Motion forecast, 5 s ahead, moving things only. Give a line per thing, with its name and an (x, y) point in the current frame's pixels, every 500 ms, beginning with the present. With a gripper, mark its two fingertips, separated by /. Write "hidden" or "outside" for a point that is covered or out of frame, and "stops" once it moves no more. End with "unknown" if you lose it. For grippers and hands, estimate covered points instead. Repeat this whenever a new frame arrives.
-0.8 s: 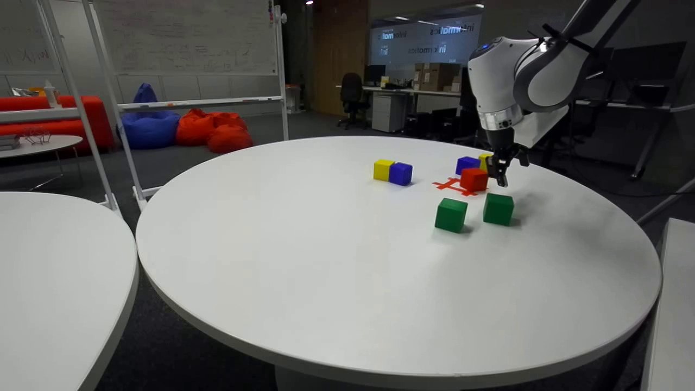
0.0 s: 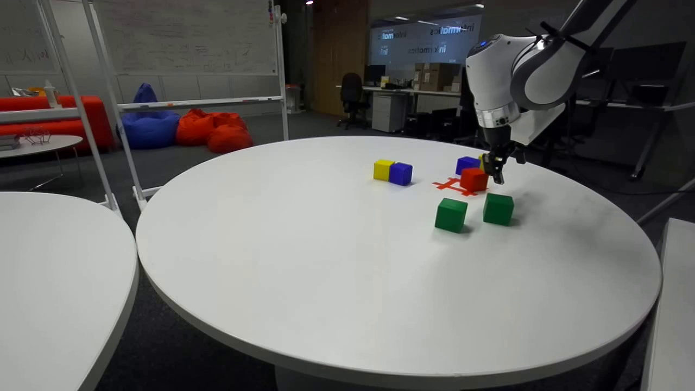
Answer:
gripper: (520, 163)/(501, 182) (516, 159)/(496, 178) (516, 160)/(496, 178) (524, 164)/(504, 183) (530, 168)/(510, 188) (528, 168)/(508, 187) (521, 163)/(502, 182) (508, 157)/(489, 176) stops

